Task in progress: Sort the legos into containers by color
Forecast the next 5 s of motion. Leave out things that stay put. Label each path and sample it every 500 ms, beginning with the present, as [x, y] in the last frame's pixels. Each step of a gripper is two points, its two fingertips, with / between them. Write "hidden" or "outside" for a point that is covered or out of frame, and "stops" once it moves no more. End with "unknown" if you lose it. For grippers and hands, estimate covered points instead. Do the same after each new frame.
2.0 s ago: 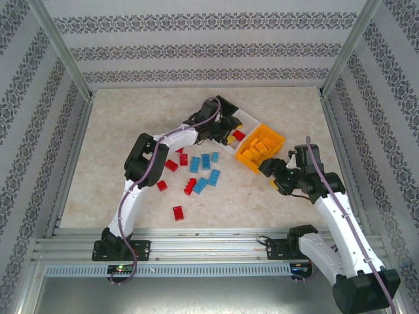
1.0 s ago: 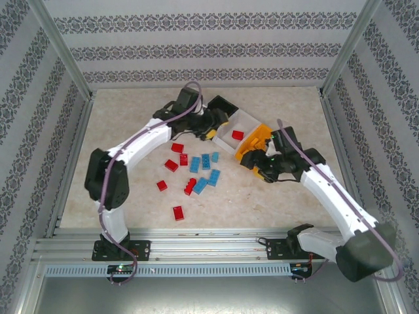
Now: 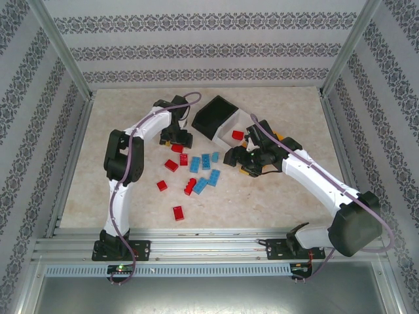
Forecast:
red lego brick: [177, 148] [177, 149] [176, 150] [189, 138] [226, 130] [231, 131] [237, 131] stops
robot's left gripper: [169, 146]/[185, 148] [172, 149]/[184, 151] [171, 151]/[181, 151] [186, 141]/[194, 137] [223, 133]/[229, 126] [231, 127]/[238, 118] [211, 134]/[224, 128] [175, 160]/[191, 160] [174, 161]/[188, 162] [179, 159]/[188, 159] [180, 159]/[187, 159]
robot's right gripper: [226, 163]/[239, 170] [225, 162]/[238, 169] [224, 161]/[237, 168] [236, 161]/[249, 169] [254, 167]/[266, 176] [260, 169]/[272, 179] [253, 166]/[265, 176] [232, 163]/[245, 171] stops

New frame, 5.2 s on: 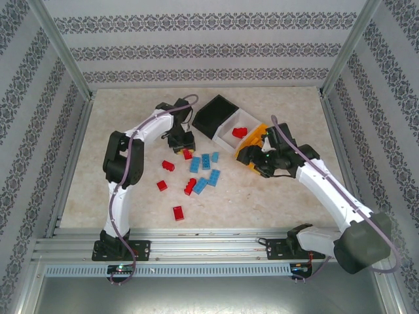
red lego brick: [187, 154] [222, 122] [239, 122] [239, 125] stops
red lego brick: [168, 166] [168, 166] [168, 166] [168, 166] [168, 166] [170, 165] [172, 164] [176, 161] [190, 138] [224, 124] [239, 123]
robot's left gripper: [184, 153]/[191, 152] [219, 123]/[223, 118] [234, 123]/[239, 117] [230, 127]/[238, 120] [182, 148]/[197, 147] [155, 177]/[167, 167] [167, 167]/[174, 157] [173, 161]/[176, 157] [188, 138]/[190, 134] [223, 119]/[225, 115] [230, 120]/[234, 114]
robot's right gripper: [239, 160]/[251, 168] [253, 165]/[264, 175] [259, 170]/[270, 179] [259, 172]/[270, 182] [235, 168]/[248, 176] [226, 167]/[239, 174] [228, 168]/[241, 175] [231, 169]/[244, 176] [250, 161]/[261, 171] [253, 167]/[264, 176] [256, 172]/[268, 182]

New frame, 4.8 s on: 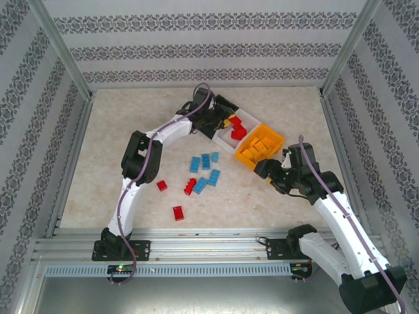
red lego brick: [235, 120] [244, 128] stops
small red lego brick: [162, 186] [162, 186] [162, 186] [162, 186] [162, 186] hidden hidden [161, 185] [172, 166] [206, 150] [240, 134]
robot's left gripper: [230, 120]/[233, 115] [230, 121]/[233, 115] [230, 122]/[233, 116] [216, 123]/[224, 115] [169, 159]/[190, 151] [150, 198]/[170, 189] [155, 194]/[169, 183] [155, 193]/[163, 187] [171, 170]/[176, 164] [210, 122]/[215, 115] [230, 124]/[237, 115]
robot's right gripper: [256, 170]/[267, 180] [256, 173]/[268, 183] [256, 173]/[267, 183] [246, 172]/[257, 181] [227, 169]/[240, 176] [219, 168]/[232, 174] [220, 169]/[233, 175] [220, 168]/[233, 175] [231, 165]/[243, 173] [245, 168]/[257, 177] [249, 170]/[261, 179]

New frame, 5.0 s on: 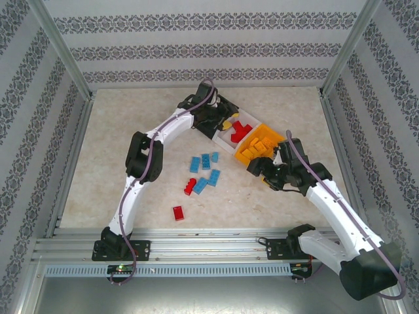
long blue lego brick: [213, 177] [213, 177] [213, 177] [213, 177] [214, 178] [213, 149] [212, 120] [213, 115] [213, 112] [208, 120] [207, 119]
robot's left gripper: [230, 123]/[237, 115] [220, 125]/[229, 117] [161, 154]/[175, 147] [154, 161]/[168, 153] [153, 161]/[167, 153] [152, 162]/[167, 153] [152, 174]/[173, 165] [161, 184]/[182, 179] [165, 185]/[184, 182] [174, 182]/[191, 180] [181, 186]/[195, 187]
robot's right gripper: [249, 170]/[261, 179] [231, 171]/[244, 178] [206, 175]/[221, 179] [209, 177]/[224, 180] [210, 178]/[222, 181] [214, 177]/[220, 178] [210, 119]/[215, 122] [212, 105]/[217, 108] [212, 107]/[219, 112] [216, 108]/[224, 114] [227, 132]/[236, 138]

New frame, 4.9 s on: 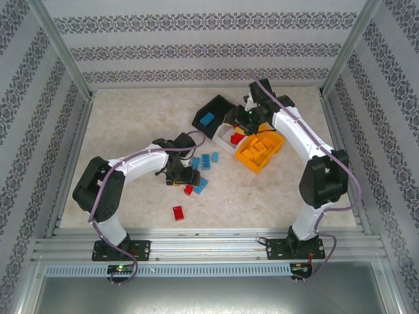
long red lego brick: [190, 186] [190, 187] [188, 186] [194, 176] [211, 155] [228, 133] [234, 127] [233, 131] [232, 133] hidden hidden
robot's left gripper: [180, 185]/[195, 186] [184, 186]/[194, 187] [186, 185]/[192, 185] [183, 177]/[188, 177] [209, 138]/[214, 138] [230, 122]/[235, 121] [229, 123]/[239, 119] [220, 122]/[232, 120] [167, 164]/[183, 162] [168, 201]/[185, 198] [167, 210]/[184, 205]
robot's right gripper: [226, 124]/[235, 130] [226, 145]/[236, 150] [222, 146]/[232, 151] [222, 146]/[232, 151] [242, 147]/[251, 154] [253, 161]/[262, 168] [254, 166]/[264, 174] [241, 171]/[252, 177] [214, 171]/[226, 174] [213, 157]/[224, 160] [213, 156]/[221, 157]

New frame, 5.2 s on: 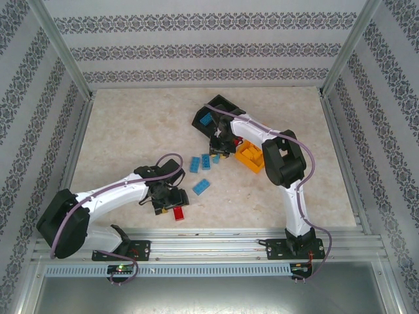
red lego brick: [178, 213] [178, 213] [178, 213] [178, 213] [177, 213] [190, 192] [209, 148] [222, 139] [228, 135] [225, 138] [225, 138]
small blue lego brick: [216, 158] [215, 146] [214, 134] [214, 126] [214, 126] [214, 126] [214, 126] [214, 126] [214, 126] hidden [214, 126]
robot's left gripper: [168, 211]/[184, 205] [170, 212]/[186, 207] [170, 212]/[186, 208] [170, 213]/[185, 209] [170, 212]/[178, 210] [183, 190]/[190, 188] [210, 138]/[216, 135] [231, 122]/[238, 118] [230, 126]/[240, 120] [203, 133]/[217, 132] [189, 158]/[202, 159]
robot's right gripper: [214, 156]/[219, 157] [215, 140]/[218, 141] [218, 105]/[222, 108] [219, 102]/[227, 107] [225, 108]/[234, 113] [239, 139]/[249, 144] [250, 154]/[259, 160] [256, 166]/[265, 173] [258, 170]/[267, 177] [244, 166]/[253, 172] [237, 163]/[247, 168]

